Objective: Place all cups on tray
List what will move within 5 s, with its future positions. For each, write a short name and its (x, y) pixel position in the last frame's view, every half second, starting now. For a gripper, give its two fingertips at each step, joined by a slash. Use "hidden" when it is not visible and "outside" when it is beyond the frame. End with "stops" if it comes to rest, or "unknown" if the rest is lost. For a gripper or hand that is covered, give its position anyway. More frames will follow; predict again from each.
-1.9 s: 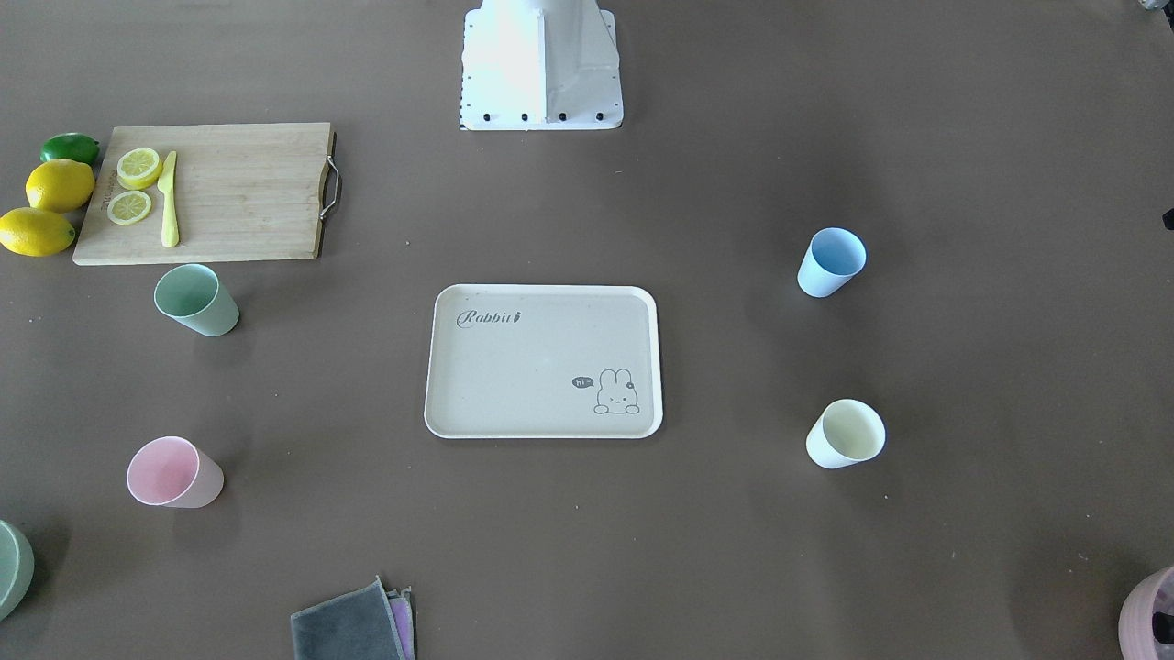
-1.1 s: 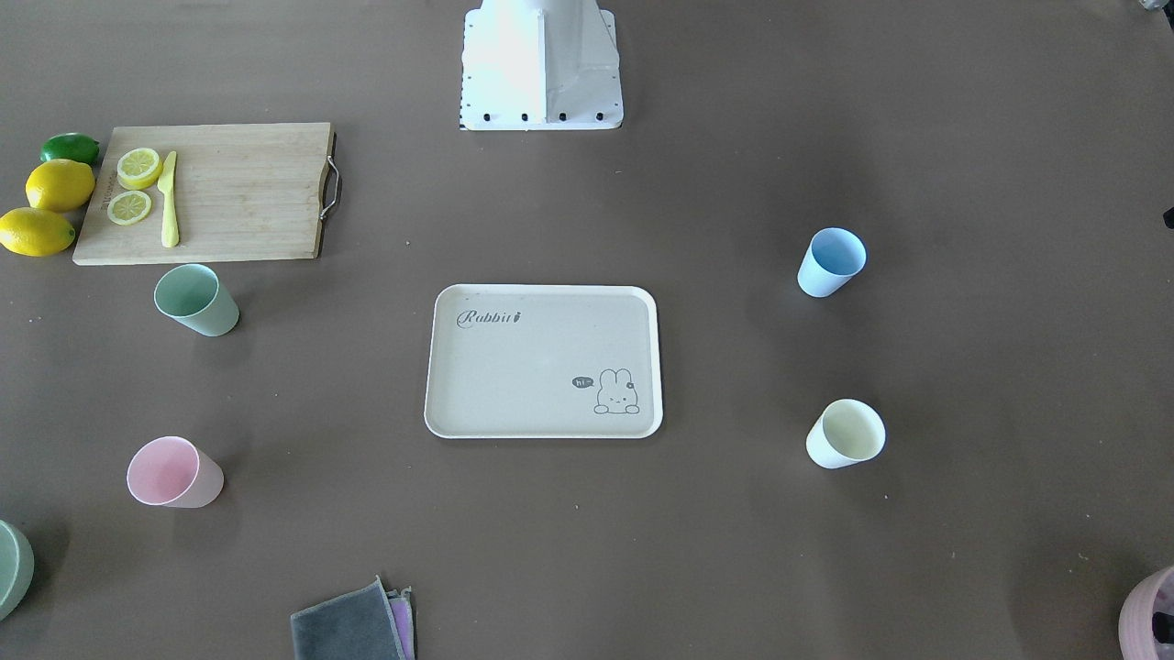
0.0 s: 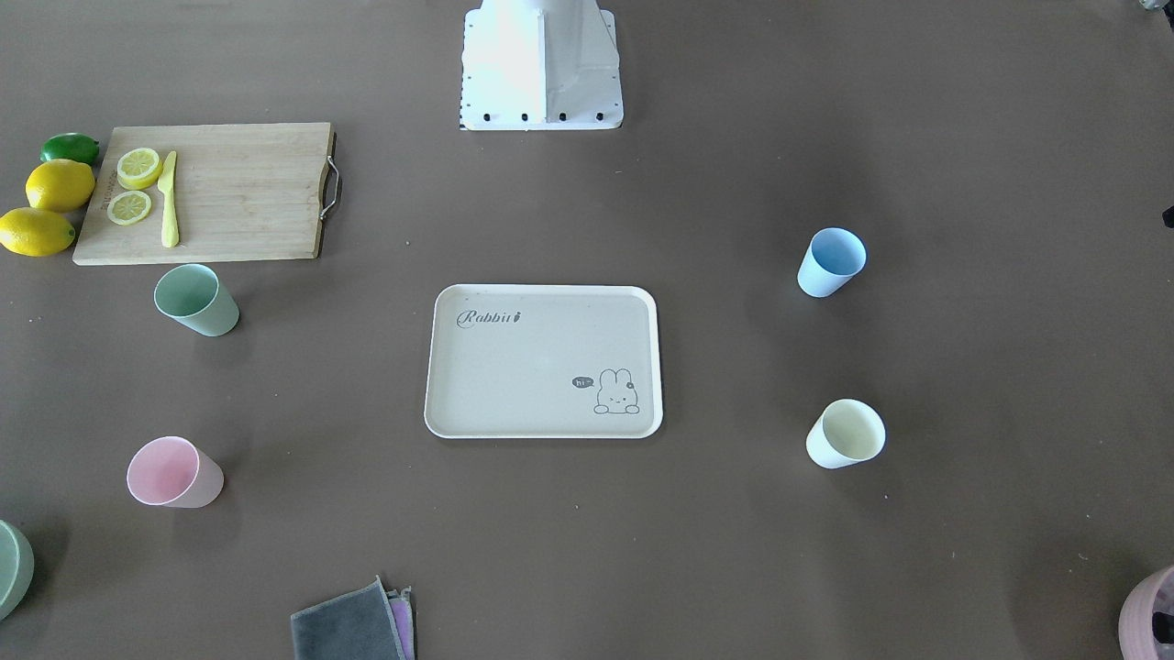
green cup: (196, 299) (196, 299) (196, 299) (196, 299) (196, 299) (202, 298) (221, 295) (277, 297) (357, 304) (436, 310) (473, 313)
robot's left gripper: outside/(1169, 222) outside/(1168, 225) outside/(1167, 222) outside/(1167, 223) outside/(1167, 225) outside/(1167, 226) outside/(1148, 238) (1076, 267)/(1008, 261) (980, 262)/(916, 257) (922, 255)/(863, 249) (879, 258)/(832, 253)
robot's right gripper: outside outside (12, 267)/outside (134, 273)/(71, 300) (176, 285)/(118, 306) (188, 291)/(138, 309) (190, 299)/(187, 300) (315, 299)/(314, 299) (444, 287)/(442, 288) (464, 304)/(433, 307) (447, 299)/(387, 303)

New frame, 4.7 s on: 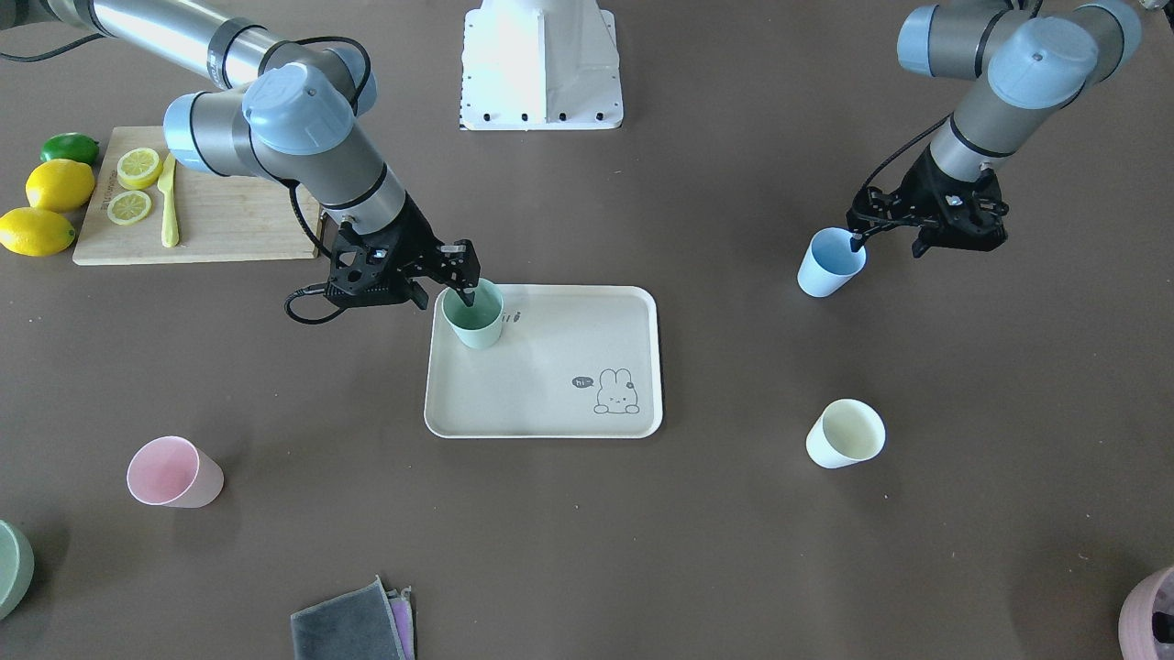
blue cup: (831, 262) (801, 264) (752, 275) (661, 301) (594, 322) (573, 331) stops
pink cup: (174, 473) (174, 473) (174, 473) (174, 473) (174, 473) (178, 473) (202, 466) (286, 430) (370, 394) (446, 361) (449, 364)
cream cup: (846, 434) (846, 434) (846, 434) (846, 434) (846, 434) (846, 434) (844, 434) (835, 430) (825, 427) (804, 420) (681, 387)
robot's left gripper: (902, 253)/(845, 247) (847, 262)/(828, 260) (778, 274)/(777, 274) (659, 299)/(657, 300) (601, 323)/(600, 323) (671, 338)/(629, 338) (898, 406)/(820, 401) (959, 451)/(887, 446) (920, 437)/(859, 431) (838, 424)/(828, 422) (685, 384)/(683, 384)
robot's right gripper: (468, 299)/(422, 303) (395, 309)/(341, 311) (219, 357)/(166, 360) (140, 411)/(84, 413) (142, 465)/(86, 463) (177, 471)/(125, 467) (184, 460)/(176, 460) (276, 421)/(274, 421) (386, 378)/(384, 378) (422, 365)/(420, 365) (437, 367)/(397, 373)

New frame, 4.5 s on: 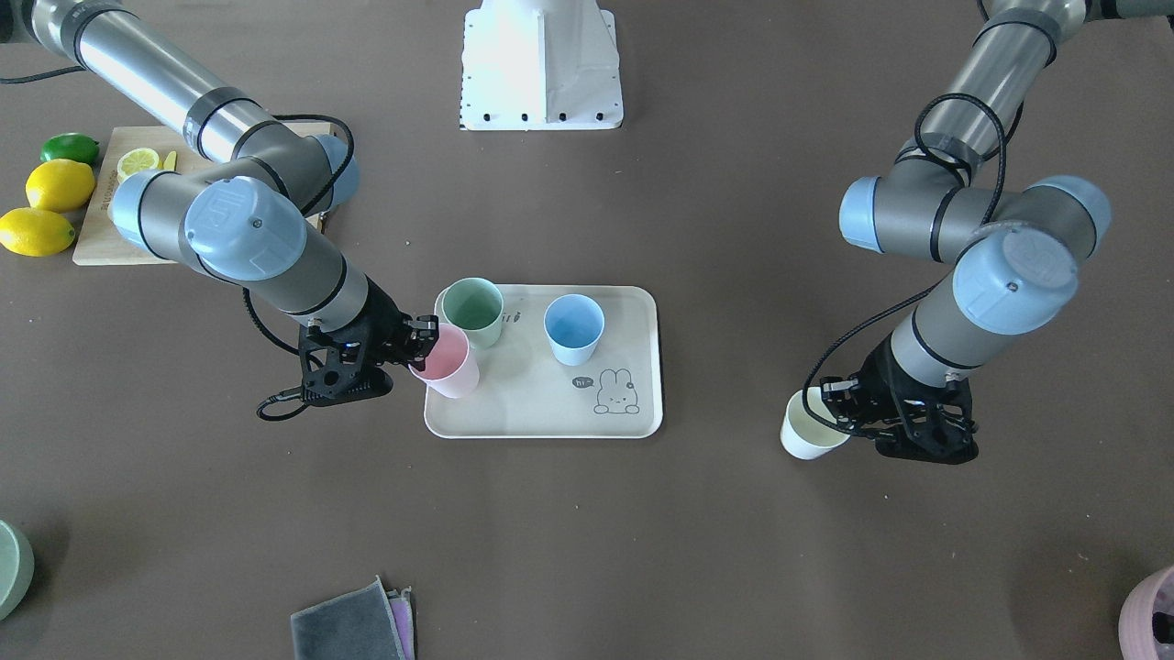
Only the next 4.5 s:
cream cup: (816, 424) (693, 391) (611, 369) stops
robot's left gripper: (851, 426)/(837, 424) (698, 388)/(696, 388) (650, 366)/(627, 365) (836, 368)/(764, 356) (1142, 334)/(1054, 313) outside outside/(1158, 224) outside/(1153, 222) outside/(1157, 221) outside/(1166, 216)
robot's right gripper: (420, 365)/(417, 366) (439, 367)/(404, 372) (350, 380)/(282, 390) (185, 381)/(116, 394) (20, 353)/outside outside outside outside outside outside

